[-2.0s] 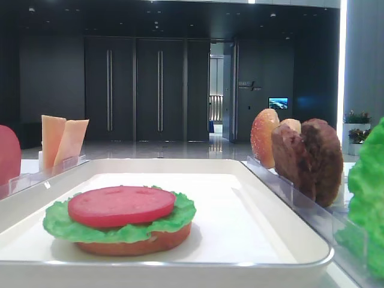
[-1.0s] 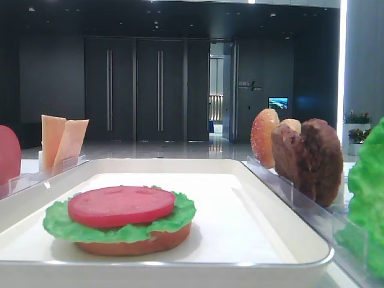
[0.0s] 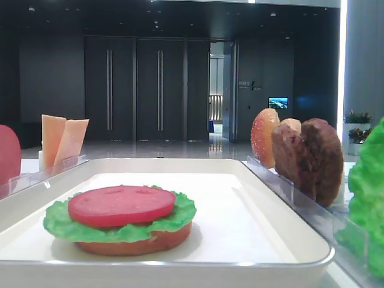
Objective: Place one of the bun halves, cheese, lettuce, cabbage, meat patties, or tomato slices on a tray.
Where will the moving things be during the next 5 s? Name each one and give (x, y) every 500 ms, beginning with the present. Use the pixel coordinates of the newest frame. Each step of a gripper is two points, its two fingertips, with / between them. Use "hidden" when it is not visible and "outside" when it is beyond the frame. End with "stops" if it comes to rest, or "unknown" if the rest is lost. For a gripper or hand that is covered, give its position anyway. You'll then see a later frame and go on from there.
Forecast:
robot's right gripper: outside outside outside outside (299, 31)/(349, 33) (267, 81)/(318, 84) (250, 85)/(298, 90) (241, 115)/(289, 118) (247, 138)/(293, 139) (250, 151)/(295, 150) (273, 150)/(292, 149)

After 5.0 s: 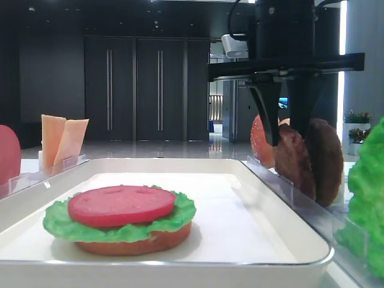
brown meat patty: (294, 166) (299, 165) (295, 142) (284, 102) (240, 73) (164, 62) (108, 75) (107, 117) (107, 154) (110, 163) (112, 165)
robot's right gripper: (273, 150)/(292, 149) (286, 151)/(298, 149) (291, 135)/(303, 134) (271, 85)/(284, 86) (229, 37)/(242, 40) (166, 41)/(180, 50) (110, 27)/(121, 42) (118, 90)/(128, 103) (119, 126)/(130, 139) (123, 138)/(134, 150) (122, 137)/(135, 152)

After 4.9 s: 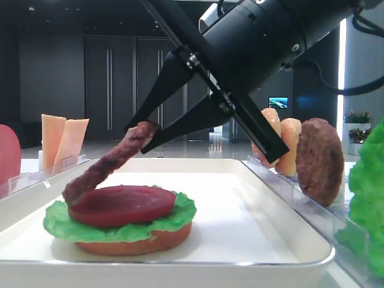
brown meat patty: (110, 163) (121, 174) (126, 185) (130, 194) stops
robot's right gripper: (123, 138)/(134, 150) (110, 122)/(148, 167) (124, 142)/(168, 183) (138, 112)/(184, 149) (160, 61)/(206, 91) (243, 40)/(289, 57) outside outside outside outside outside

